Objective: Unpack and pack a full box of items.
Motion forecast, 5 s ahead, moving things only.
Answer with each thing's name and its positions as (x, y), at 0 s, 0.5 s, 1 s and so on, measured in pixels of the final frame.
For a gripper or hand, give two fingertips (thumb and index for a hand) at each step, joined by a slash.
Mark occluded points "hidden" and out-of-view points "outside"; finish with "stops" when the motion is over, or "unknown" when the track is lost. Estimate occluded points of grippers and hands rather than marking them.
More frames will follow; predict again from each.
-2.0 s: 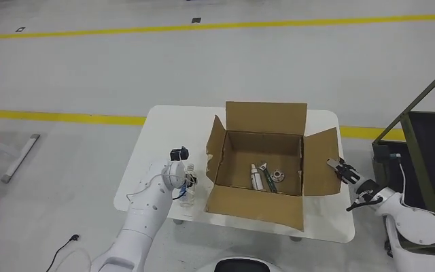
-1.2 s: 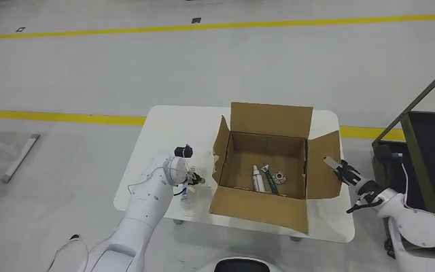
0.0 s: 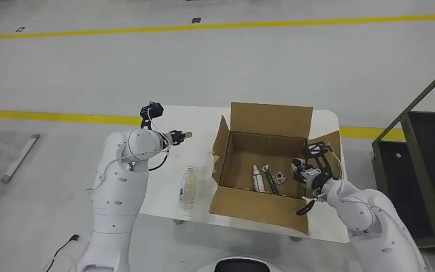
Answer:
small white bottle: (258, 180) (258, 180) (258, 180) hidden hidden hidden hidden hidden hidden (266, 158) (285, 154)
robot's right gripper: (289, 165)/(290, 165) (282, 160)/(282, 160) (275, 166)/(275, 166) (258, 167)/(259, 167) (251, 167)/(262, 163) (249, 179)/(273, 172) (248, 181)/(270, 176) (249, 183)/(265, 178) (250, 174)/(258, 172) (262, 153)/(272, 152) (270, 146)/(280, 145)

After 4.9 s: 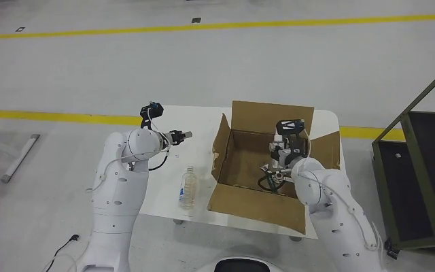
small white bottle: (277, 152) (313, 166) (350, 180) (346, 194) (332, 207) (326, 214) (325, 214) (325, 214) (325, 214) hidden hidden
robot's right gripper: (270, 146)/(280, 145) (328, 115)/(341, 116) (357, 167)/(370, 169) (333, 201)/(344, 202) (321, 206)/(332, 207) (321, 207)/(331, 207) (314, 204)/(340, 205) (364, 163)/(369, 164) (316, 142)/(316, 142) (277, 170)/(277, 169) (275, 170)/(275, 170)

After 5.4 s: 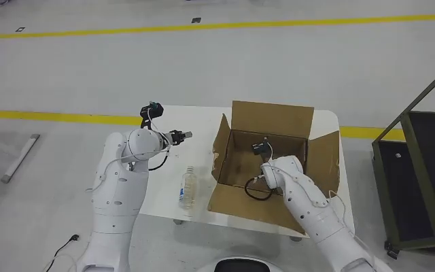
green-handled adjustable wrench: (269, 178) (269, 178) (269, 178) (269, 178) (269, 178) (269, 178) (271, 168) (274, 158) (301, 140) (346, 118) (368, 158)
robot's right gripper: (265, 174)/(276, 170) (263, 175)/(274, 172) (258, 178)/(270, 175) (258, 176)/(270, 173) (258, 179)/(269, 176) (263, 178)/(266, 177) (259, 163)/(262, 163) (272, 150)/(275, 150) (274, 141)/(278, 141) (341, 115)/(345, 115) (369, 156)/(374, 157)

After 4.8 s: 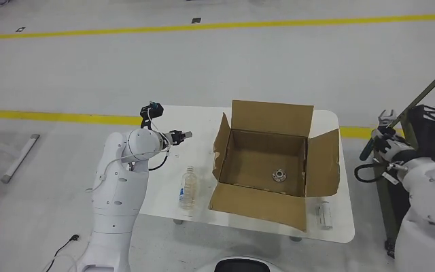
green-handled adjustable wrench: (377, 135) (358, 183) (346, 209) (339, 213) (336, 214) (335, 214) hidden (335, 214) stops
robot's right gripper: (374, 131)/(378, 133) (355, 180)/(359, 180) (342, 205)/(346, 204) (334, 209)/(341, 208) (335, 200)/(351, 199) (366, 128)/(367, 128) (280, 150)/(280, 150) (286, 170)/(286, 170) (273, 176)/(299, 161) (264, 179)/(294, 161) (268, 178)/(288, 168)

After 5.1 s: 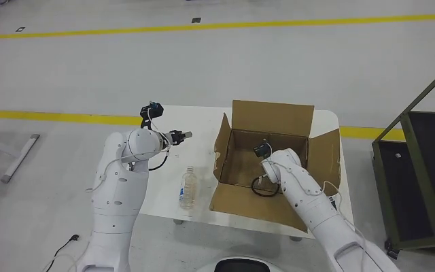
round metal flange: hidden hidden hidden (264, 152) (273, 153) (285, 137) (332, 114) (358, 137) (355, 167) hidden hidden
human hand on the right: outside outside outside (66, 80)/(69, 85) (72, 76)/(75, 83) (83, 35)/(85, 44) outside outside outside outside outside
human hand on the left: outside outside outside outside outside (14, 42)/(10, 46) (21, 23)/(17, 26) outside outside outside outside
robot's right gripper: (271, 176)/(286, 169) (272, 178)/(286, 171) (269, 176)/(279, 171) (259, 165)/(263, 164) (277, 144)/(282, 143) (276, 150)/(281, 149) (332, 97)/(337, 96) (375, 133)/(381, 135) (336, 168)/(341, 169) (320, 172)/(325, 173) (311, 169)/(334, 171)

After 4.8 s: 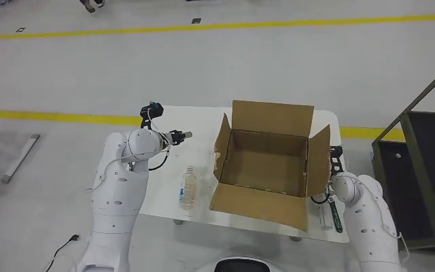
clear plastic bottle: (188, 188) (188, 188) (188, 188) (188, 188) (188, 188) (188, 188) (188, 188) (185, 188) (175, 168) (170, 161) (170, 161)
robot's left gripper: (160, 142)/(193, 134) (160, 142)/(193, 134) (160, 142)/(193, 134) (158, 156)/(192, 150) (156, 179)/(190, 174) (166, 185)/(199, 182) (168, 192)/(200, 191) (176, 193)/(193, 193) (169, 175)/(185, 174) (163, 169)/(181, 166) (163, 169)/(181, 166)
robot's right gripper: (317, 174)/(325, 174) (318, 152)/(354, 155) (342, 131)/(363, 132) (363, 121)/(363, 121) (360, 123)/(361, 123) (359, 123)/(359, 123) (357, 123)/(358, 123) (358, 122)/(358, 122) (339, 118)/(348, 123) (319, 128)/(343, 136) (310, 144)/(339, 151)

